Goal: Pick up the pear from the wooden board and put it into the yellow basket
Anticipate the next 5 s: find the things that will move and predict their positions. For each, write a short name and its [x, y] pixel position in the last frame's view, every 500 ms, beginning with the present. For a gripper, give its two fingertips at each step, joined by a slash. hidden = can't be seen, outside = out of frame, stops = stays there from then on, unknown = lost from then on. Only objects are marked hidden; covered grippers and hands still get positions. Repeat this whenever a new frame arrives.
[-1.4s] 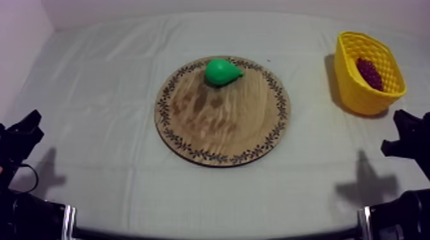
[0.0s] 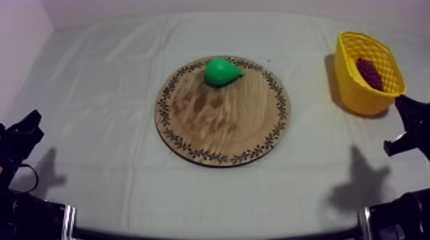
robot's right gripper: [400, 102]/[401, 102] [399, 35]/[399, 34] outside outside [252, 0]/outside [239, 20]/[239, 18] [237, 36]/[243, 20] [230, 54]/[238, 19] [226, 69]/[231, 35] [223, 88]/[225, 55] [221, 82]/[225, 59]

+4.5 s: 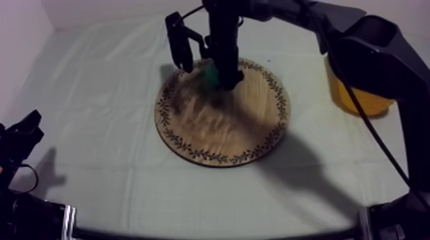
green pear: [222, 72] [222, 72] [236, 36] [244, 15] hidden [379, 18] [370, 47] [361, 76] [361, 83] stops
robot's right gripper: [223, 88]/[225, 55] [221, 82]/[225, 59] [228, 63]/[232, 41] [263, 3]/outside outside [370, 22]/[395, 20] [364, 72]/[393, 64] [364, 49]/[392, 42] [375, 52]/[408, 47] [379, 109]/[402, 98] [394, 118]/[395, 118]

